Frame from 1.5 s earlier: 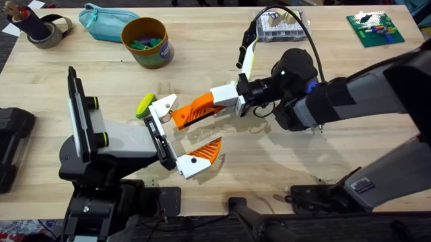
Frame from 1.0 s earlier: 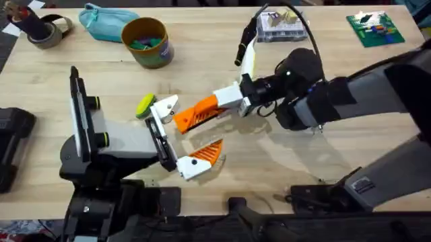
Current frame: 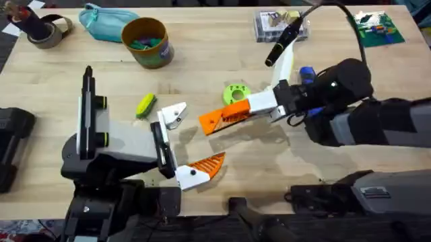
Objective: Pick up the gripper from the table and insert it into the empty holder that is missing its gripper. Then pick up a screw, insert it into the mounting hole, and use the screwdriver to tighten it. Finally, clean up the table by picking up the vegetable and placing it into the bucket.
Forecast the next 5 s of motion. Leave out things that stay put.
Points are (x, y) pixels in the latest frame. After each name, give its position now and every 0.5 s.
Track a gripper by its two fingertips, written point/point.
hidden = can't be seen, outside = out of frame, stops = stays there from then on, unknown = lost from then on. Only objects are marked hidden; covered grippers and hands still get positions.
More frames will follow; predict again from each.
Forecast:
orange gripper finger piece: (218, 120) (212, 122) (206, 124) (201, 125) (199, 124) (197, 124) (197, 122) (196, 121) (194, 120) (192, 118) (188, 116)
robot's right gripper: (225, 115)/(225, 115) (214, 116)/(214, 116) (208, 117)/(208, 117) (207, 121)/(207, 121) (205, 121)/(205, 121) (203, 120)/(203, 120) (203, 117)/(203, 117) (202, 116)/(202, 116) (200, 115)/(200, 115) (200, 114)/(200, 114) (195, 109)/(195, 109)

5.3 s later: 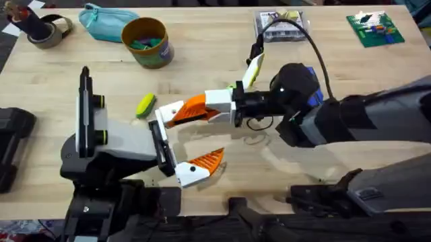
robot's right gripper: (188, 109)/(188, 109) (188, 108)/(188, 108) (183, 100)/(190, 119) (187, 94)/(193, 115) (191, 102)/(196, 119) (193, 109)/(195, 115) (194, 113)/(194, 113) (195, 114)/(195, 114) (199, 114)/(199, 114) (195, 113)/(195, 113) (193, 112)/(193, 112)

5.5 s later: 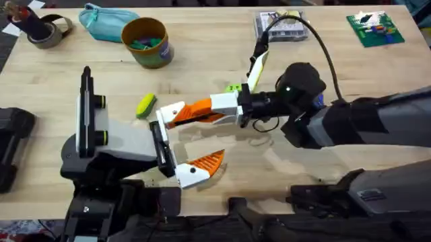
robot's right gripper: (193, 113)/(193, 113) (195, 114)/(195, 114) (196, 115)/(196, 115) (195, 113)/(195, 113) (194, 113)/(194, 113) (193, 113)/(193, 113) (192, 112)/(192, 112) (188, 108)/(188, 108) (188, 109)/(188, 109) (184, 102)/(192, 120) (184, 100)/(192, 120)

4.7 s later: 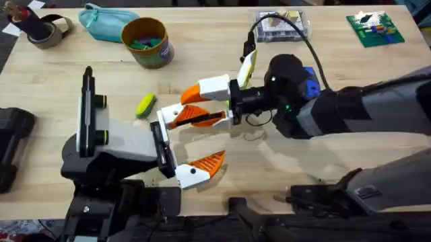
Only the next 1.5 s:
robot's right gripper: (183, 101)/(192, 120) (192, 90)/(199, 110) (240, 50)/(251, 74) (274, 69)/(302, 74)

